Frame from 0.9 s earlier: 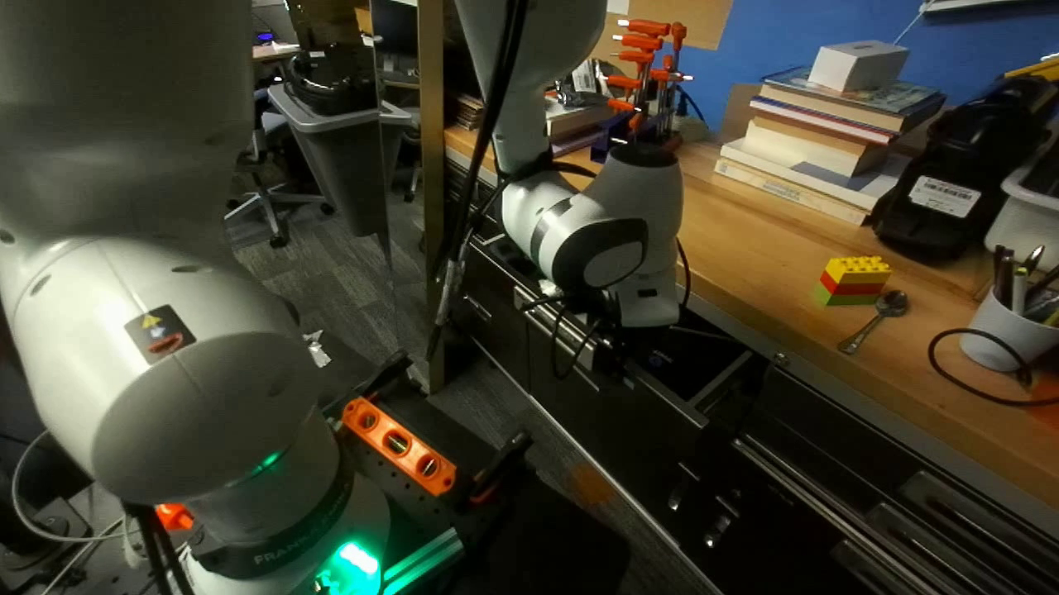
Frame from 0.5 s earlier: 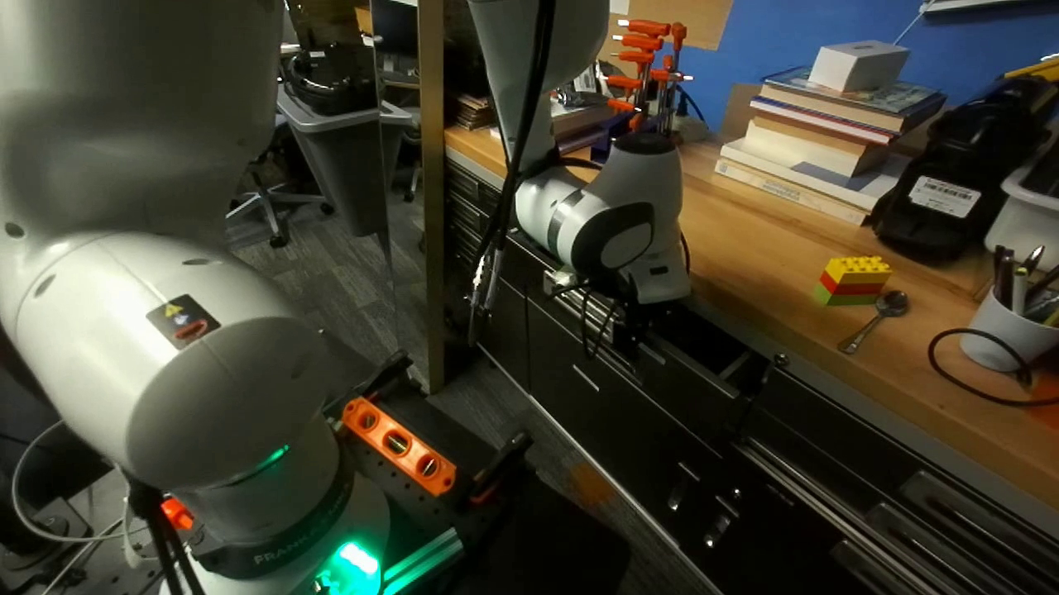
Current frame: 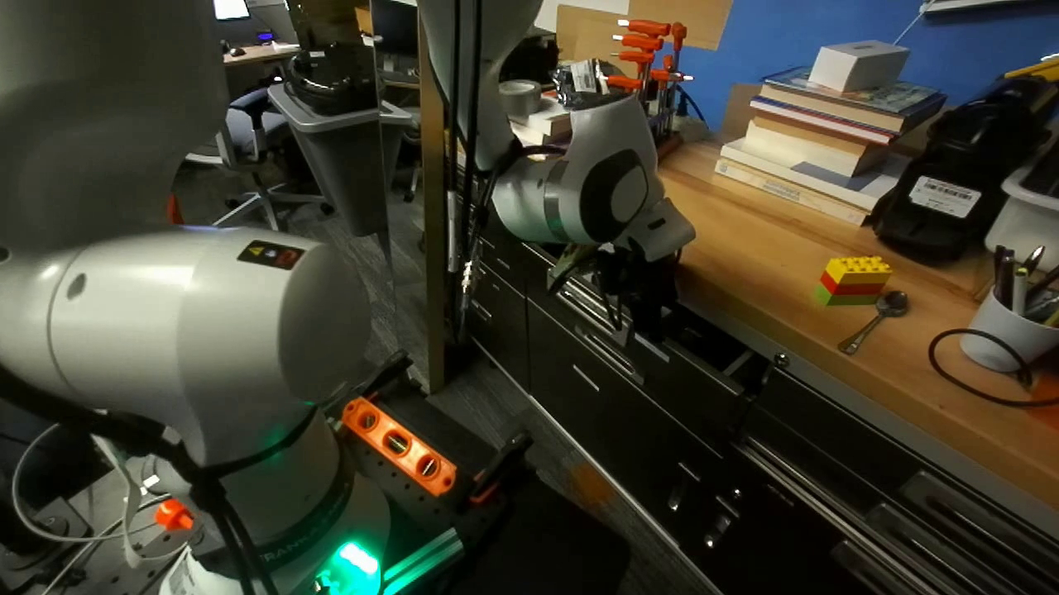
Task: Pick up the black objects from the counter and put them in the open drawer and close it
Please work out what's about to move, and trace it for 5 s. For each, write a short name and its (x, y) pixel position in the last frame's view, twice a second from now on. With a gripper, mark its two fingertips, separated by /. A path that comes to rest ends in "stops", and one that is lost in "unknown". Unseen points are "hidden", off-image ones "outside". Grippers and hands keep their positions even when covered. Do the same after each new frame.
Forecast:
gripper: (657, 338)/(668, 299) (637, 332)/(651, 304) (583, 345)/(610, 335) (542, 376)/(569, 365) (535, 390)/(556, 367) (561, 393)/(579, 366) (592, 377)/(611, 349) (598, 361)/(617, 332) (599, 381)/(613, 352) (587, 393)/(592, 369) (588, 313)/(576, 301)

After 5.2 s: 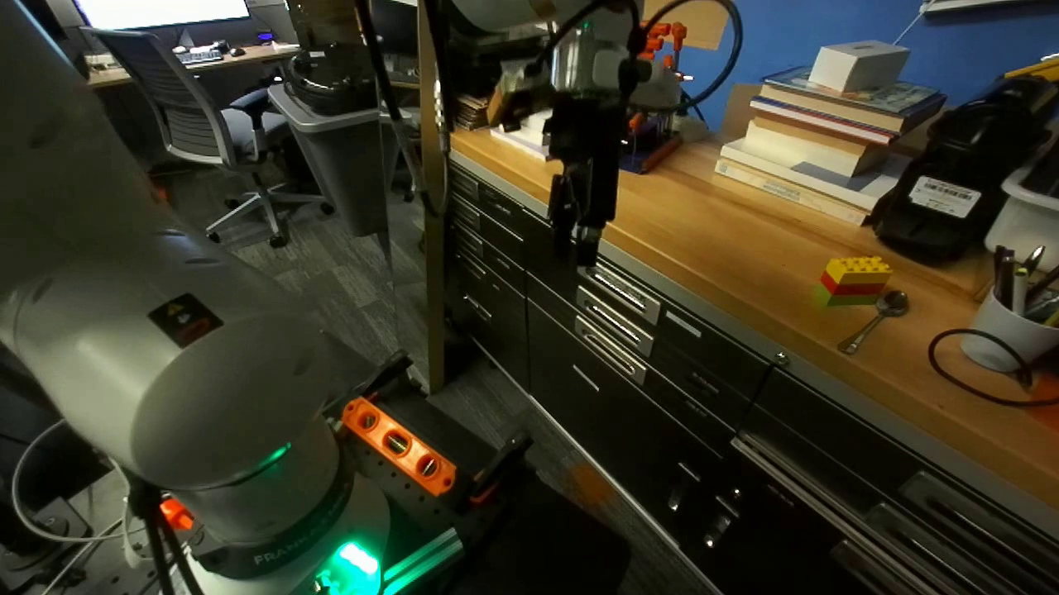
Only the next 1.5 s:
gripper: (588, 266)/(564, 262) (598, 171)/(547, 174) (616, 167)/(550, 161) (605, 186)/(538, 167)

